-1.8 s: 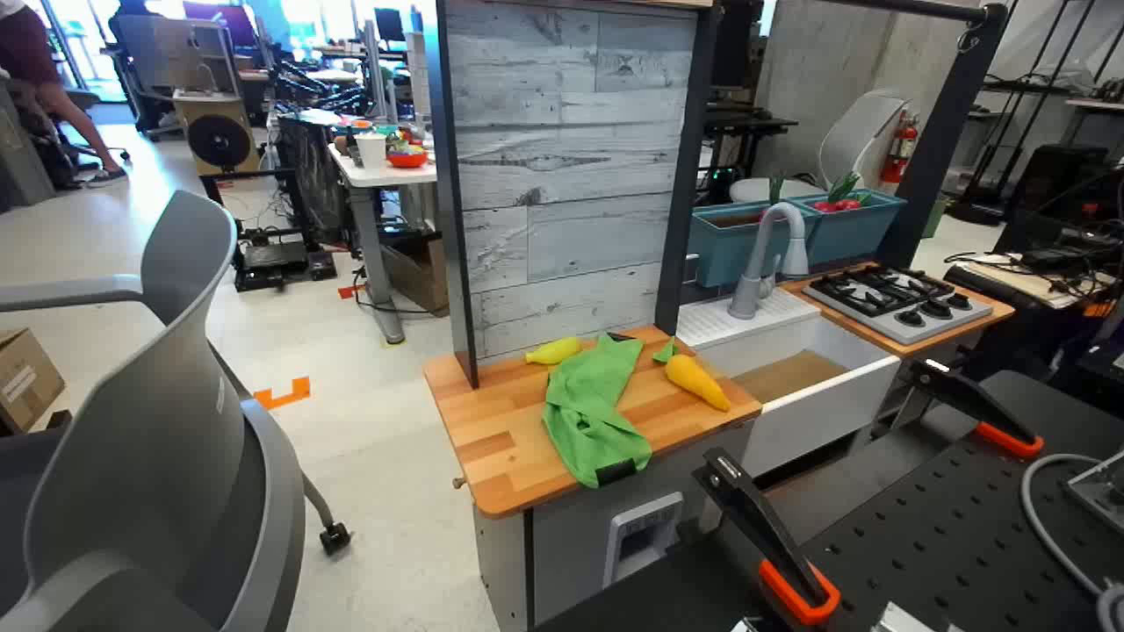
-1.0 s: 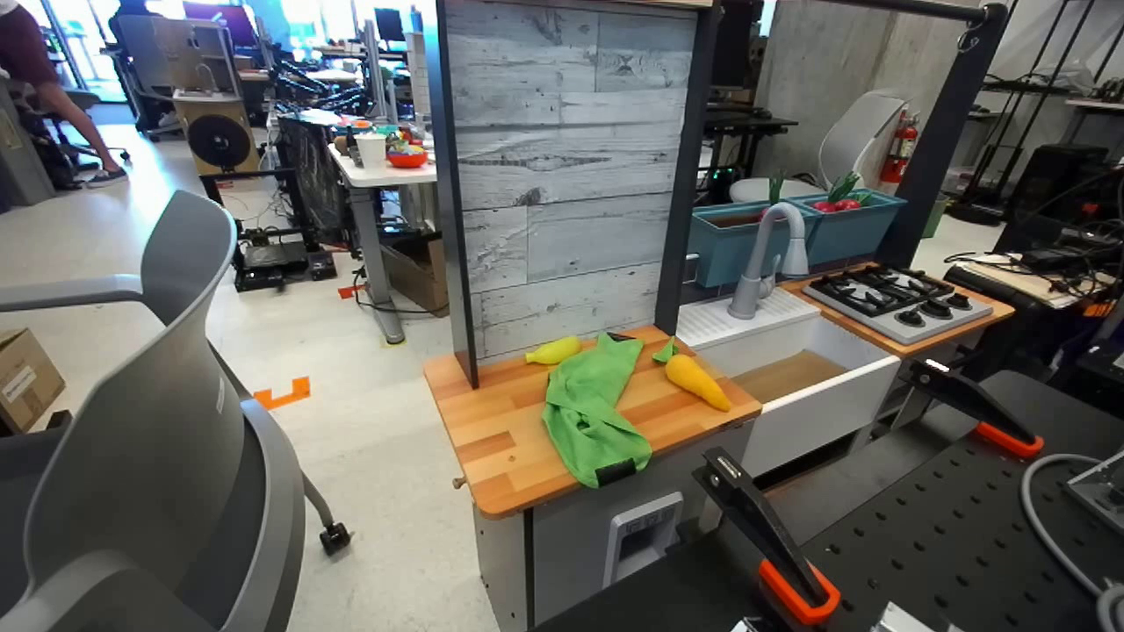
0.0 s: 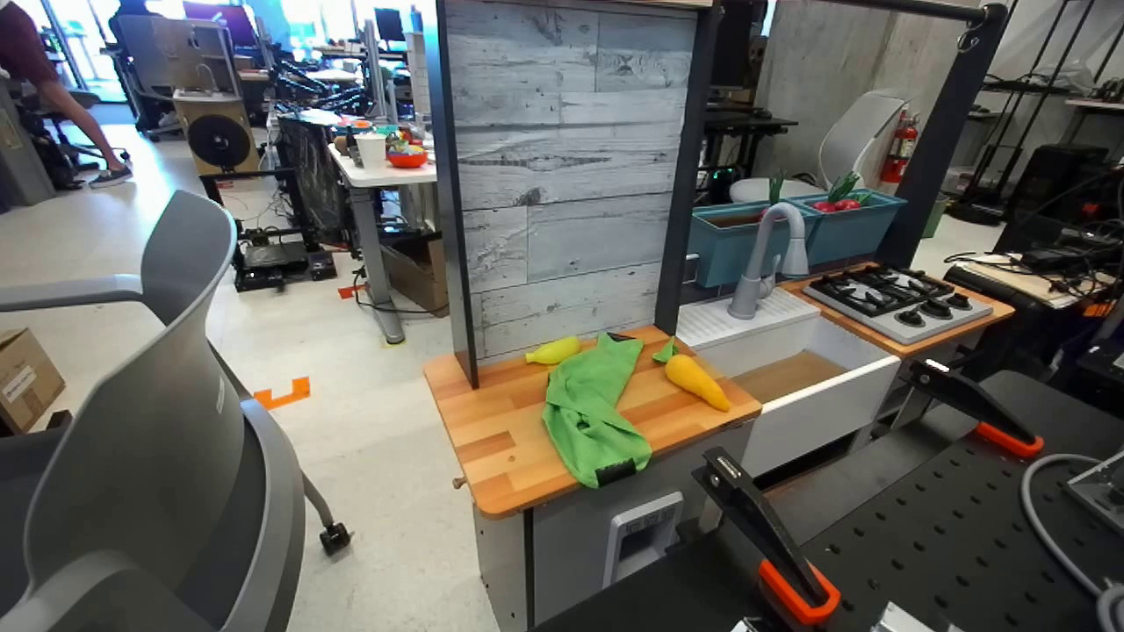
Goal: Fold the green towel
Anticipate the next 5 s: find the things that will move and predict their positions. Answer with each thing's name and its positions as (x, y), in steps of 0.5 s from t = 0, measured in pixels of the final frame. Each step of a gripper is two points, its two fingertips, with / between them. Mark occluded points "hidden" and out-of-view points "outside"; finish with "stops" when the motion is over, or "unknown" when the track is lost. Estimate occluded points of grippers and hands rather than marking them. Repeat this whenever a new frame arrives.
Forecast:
gripper: outside outside (699, 159)/(613, 157) (682, 280)/(608, 298) (683, 354)/(620, 385) (685, 392)/(630, 430) (670, 405)/(621, 446) (670, 405)/(621, 446) (670, 403)/(619, 442) (648, 409)/(614, 431) (641, 414)/(636, 418)

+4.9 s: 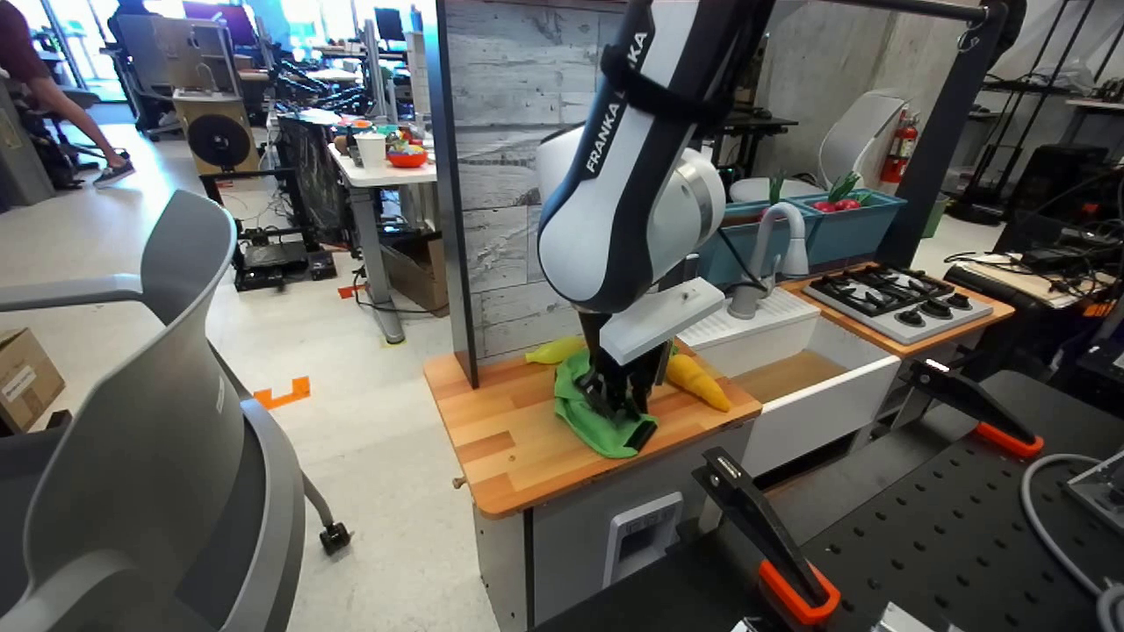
green towel: (601, 402) (599, 404) (596, 401) (594, 399) (594, 366) (594, 335) (594, 350) (596, 353) (580, 355) (557, 368) (534, 381)
gripper: (642, 414)/(633, 420) (633, 419)/(629, 422) (616, 431)/(612, 435) (618, 385)/(613, 388) (626, 320)/(620, 322) (625, 281)/(620, 282) (619, 326)/(614, 326) (635, 359)/(624, 360) (650, 355)/(609, 359) (630, 365)/(574, 373) (628, 370)/(568, 380)

